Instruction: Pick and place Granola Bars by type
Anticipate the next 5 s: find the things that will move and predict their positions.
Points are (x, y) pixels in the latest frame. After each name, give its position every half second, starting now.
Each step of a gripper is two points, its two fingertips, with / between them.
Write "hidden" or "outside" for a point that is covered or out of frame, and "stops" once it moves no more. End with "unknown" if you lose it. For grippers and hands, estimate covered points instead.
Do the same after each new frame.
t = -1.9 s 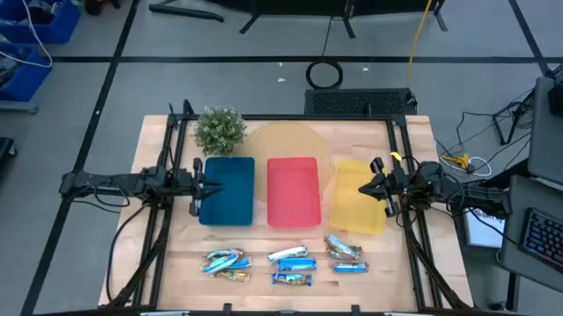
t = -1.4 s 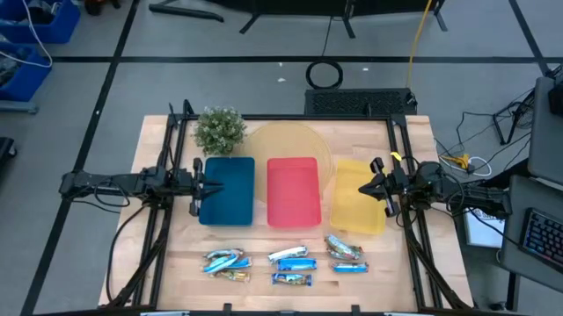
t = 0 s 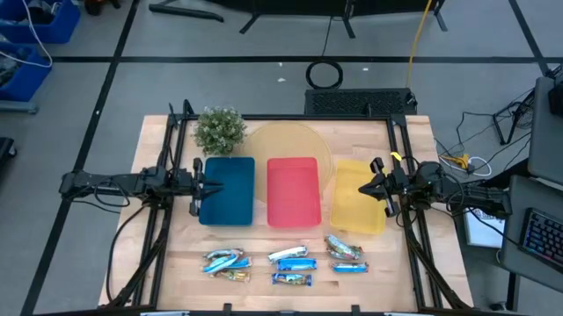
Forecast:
robot's left gripper: (225, 186)/(224, 190) (225, 186)/(224, 190) (225, 186)/(224, 190) (225, 186)/(224, 190) (225, 186)/(224, 190) (224, 184)/(224, 188) (222, 193)/(221, 198) (218, 214)/(220, 218) (205, 241)/(210, 261) (211, 252)/(213, 275) (208, 255)/(212, 277)
robot's right gripper: (357, 191)/(357, 191) (357, 191)/(357, 191) (357, 191)/(357, 191) (357, 191)/(357, 191) (357, 191)/(357, 191) (358, 190)/(358, 190) (361, 184)/(361, 184) (360, 185)/(360, 185) (362, 177)/(362, 177) (357, 177)/(357, 177) (357, 177)/(357, 177)

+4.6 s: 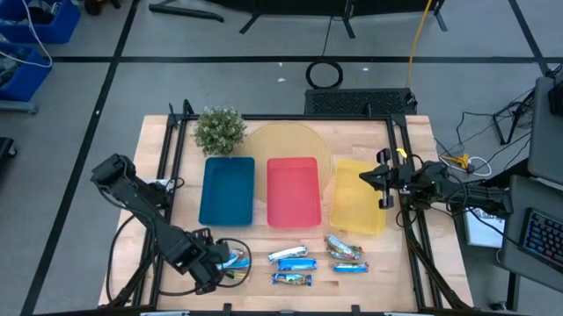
blue and white granola bar: (221, 262) (221, 262) (222, 262) (222, 262) (221, 255) (217, 236) (225, 200) hidden (231, 203) stops
robot's left gripper: (211, 252)/(213, 275) (211, 256)/(214, 277) (208, 250)/(213, 270) (209, 251)/(213, 269) (210, 259)/(210, 262) (203, 241)/(203, 243) (211, 195)/(211, 196) (219, 200)/(218, 201) (219, 200)/(219, 206) (238, 190)/(238, 200) (227, 199)/(226, 200)

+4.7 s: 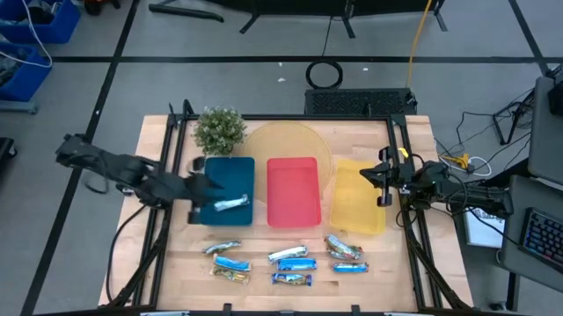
blue and silver granola bar: (349, 267) (349, 267) (349, 267) (349, 267) (349, 267) (349, 267) (350, 268) (349, 270) (347, 275) (347, 234) (353, 196)
robot's left gripper: (227, 190)/(226, 197) (229, 202)/(229, 202) (231, 196)/(231, 196) (231, 189)/(231, 192) stops
robot's right gripper: (358, 173)/(358, 173) (354, 175)/(354, 175) (356, 153)/(356, 153) (336, 177)/(336, 177) (343, 242)/(343, 241) (357, 276)/(359, 262) (358, 274)/(360, 263) (358, 272)/(358, 264) (353, 279)/(353, 276) (348, 229)/(348, 227) (359, 197)/(360, 196)

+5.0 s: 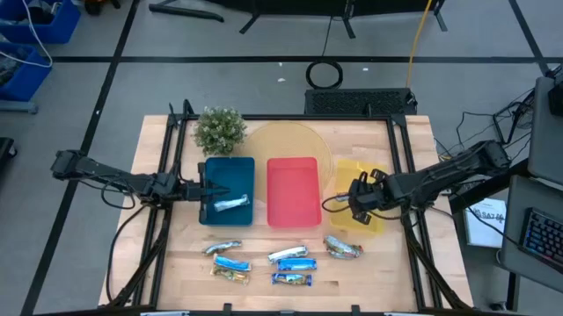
robot's left gripper: (231, 190)/(231, 192) (231, 190)/(231, 192) (231, 190)/(231, 192) (231, 190)/(231, 192) (231, 188)/(231, 191) (230, 189)/(231, 191) (235, 198)/(235, 201) (240, 233)/(240, 235) (234, 251)/(234, 254) (216, 255)/(217, 264) (208, 243)/(209, 259)
robot's right gripper: (359, 197)/(360, 196) (361, 202)/(362, 201) (358, 206)/(361, 200) (359, 202)/(362, 195) (349, 202)/(349, 201) (348, 219)/(348, 219) (352, 198)/(352, 198) stops

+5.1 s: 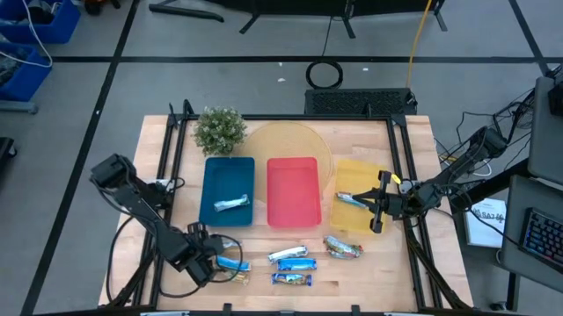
silver granola bar: (222, 247) (223, 246) (223, 246) (218, 238) (225, 207) (232, 192) (233, 197) (229, 199) stops
robot's left gripper: (208, 242)/(210, 258) (208, 242)/(208, 257) (204, 249)/(204, 251) (203, 247)/(203, 250) (213, 215)/(213, 217) (220, 189)/(220, 191) (217, 200)/(216, 201) (213, 190)/(212, 204) (232, 188)/(231, 196) (233, 186)/(233, 187) (233, 178)/(233, 178)
robot's right gripper: (353, 197)/(353, 197) (353, 197)/(353, 197) (353, 197)/(353, 197) (353, 197)/(353, 197) (353, 197)/(353, 197) (353, 197)/(353, 197) (353, 197)/(353, 197) (353, 197)/(353, 197) (352, 198)/(352, 198) (352, 197)/(352, 197) (349, 183)/(349, 183)

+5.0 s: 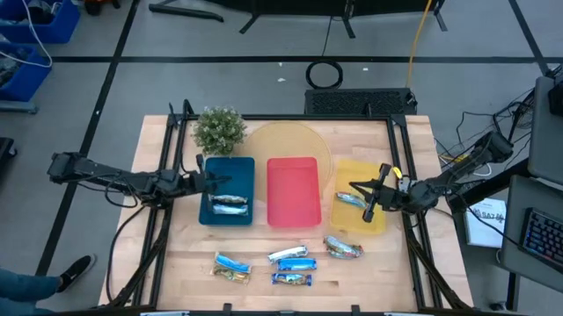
teal and silver granola bar: (340, 247) (340, 247) (340, 247) (340, 247) (340, 247) (341, 248) (341, 248) (346, 236) (350, 220) (352, 206) (354, 197)
robot's left gripper: (233, 178)/(233, 178) (233, 175)/(233, 178) (234, 182)/(234, 185) (234, 184)/(234, 187) stops
robot's right gripper: (349, 183)/(349, 183) (325, 200)/(325, 200) (338, 250)/(340, 242) (346, 258)/(351, 247) (352, 253)/(355, 243) (353, 257)/(355, 252) (353, 259)/(353, 256) (350, 252)/(350, 250) (375, 206)/(376, 204) (374, 201)/(374, 200) (368, 205)/(370, 199)

